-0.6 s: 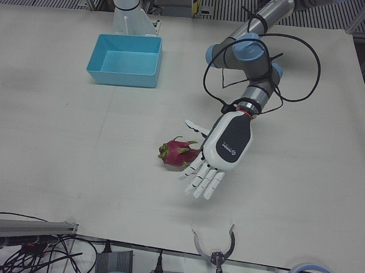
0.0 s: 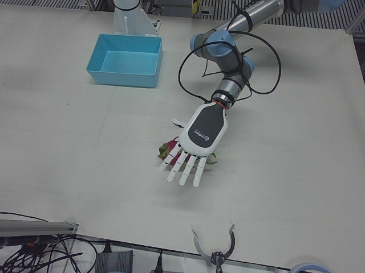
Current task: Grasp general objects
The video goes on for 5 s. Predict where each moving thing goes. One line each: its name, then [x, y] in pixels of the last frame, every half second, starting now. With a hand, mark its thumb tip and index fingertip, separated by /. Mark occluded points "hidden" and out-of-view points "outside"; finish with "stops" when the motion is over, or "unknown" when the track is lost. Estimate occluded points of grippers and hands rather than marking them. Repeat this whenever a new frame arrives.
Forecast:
pink dragon fruit: [184, 154] [184, 154] [184, 154] [184, 154] [185, 152] [186, 149] [188, 144] [169, 118] [149, 92] [136, 65] [127, 51]
white five-fingered robot hand: [173, 120]/[160, 169] [175, 124]/[161, 171] [177, 128]/[163, 172] [179, 132]/[164, 173] [176, 131]/[168, 168] [174, 131]/[172, 164] [174, 132]/[175, 162] [155, 106]/[149, 132] [137, 79]/[124, 102] [125, 52]/[110, 69] [118, 33]/[101, 49]

